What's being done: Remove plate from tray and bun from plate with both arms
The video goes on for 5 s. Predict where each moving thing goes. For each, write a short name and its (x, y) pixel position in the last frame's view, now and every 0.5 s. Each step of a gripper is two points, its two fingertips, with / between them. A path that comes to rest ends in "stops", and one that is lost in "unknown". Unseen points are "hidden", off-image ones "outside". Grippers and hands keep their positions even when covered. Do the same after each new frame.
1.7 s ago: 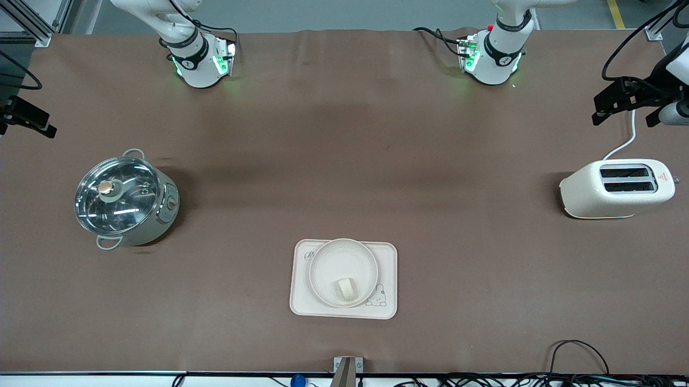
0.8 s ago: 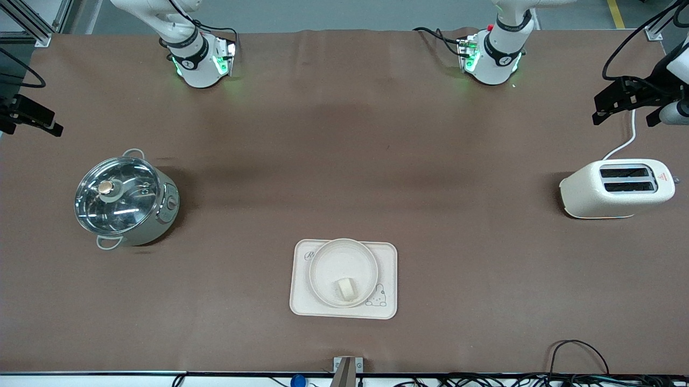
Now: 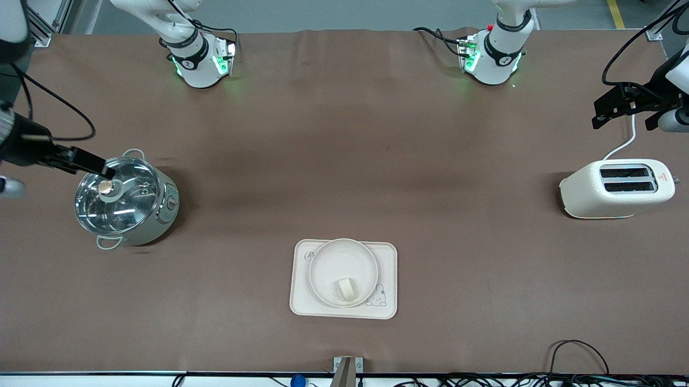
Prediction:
round cream plate: (343, 273) (343, 273) (343, 273) (343, 273) (343, 273) (343, 273) (343, 273) (344, 275) (344, 281) (349, 253) (353, 226)
small white bun: (346, 288) (346, 288) (346, 288) (346, 288) (346, 288) (346, 288) (346, 288) (346, 289) (346, 295) (350, 268) (355, 241)
robot's left gripper: (596, 125)/(645, 126) (599, 126)/(648, 127) (599, 128)/(648, 129) (599, 128)/(648, 129) (599, 127)/(648, 128) (599, 115)/(647, 115) (598, 114)/(647, 115) (595, 120)/(642, 120) (567, 136)/(610, 137) (490, 166)/(529, 162) (414, 199)/(448, 189)
robot's right gripper: (79, 170)/(112, 175) (123, 204)/(153, 213) (187, 233)/(213, 247) (234, 259)/(259, 272) (270, 268)/(293, 281) (289, 269)/(314, 280) (295, 271)/(320, 278) (303, 273)/(320, 276) (312, 279)/(313, 279) (309, 286)/(310, 286) (333, 247)/(334, 247)

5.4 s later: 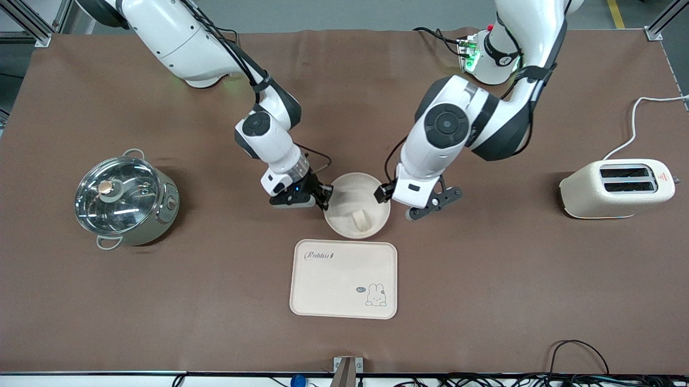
round cream plate: (356, 205) (350, 187) stops
small white bun: (358, 220) (353, 200) hidden hidden hidden hidden hidden hidden (476, 239) stops
robot's left gripper: (384, 199)/(413, 185) (361, 213)/(386, 197) (343, 211)/(366, 197) (342, 203)/(361, 188) (348, 200)/(357, 191) (357, 200)/(358, 198) (447, 236)/(448, 235) (480, 243)/(483, 238) (475, 253)/(490, 235) (485, 252)/(507, 229) (547, 194)/(585, 181)
robot's right gripper: (325, 207)/(326, 207) (318, 191)/(322, 191) (297, 192)/(318, 192) (264, 186)/(289, 189) (222, 171)/(251, 176) (196, 169)/(228, 172) (160, 168)/(193, 169) (96, 166)/(133, 168) (39, 166)/(80, 170) (10, 158)/(57, 164) outside/(37, 160)

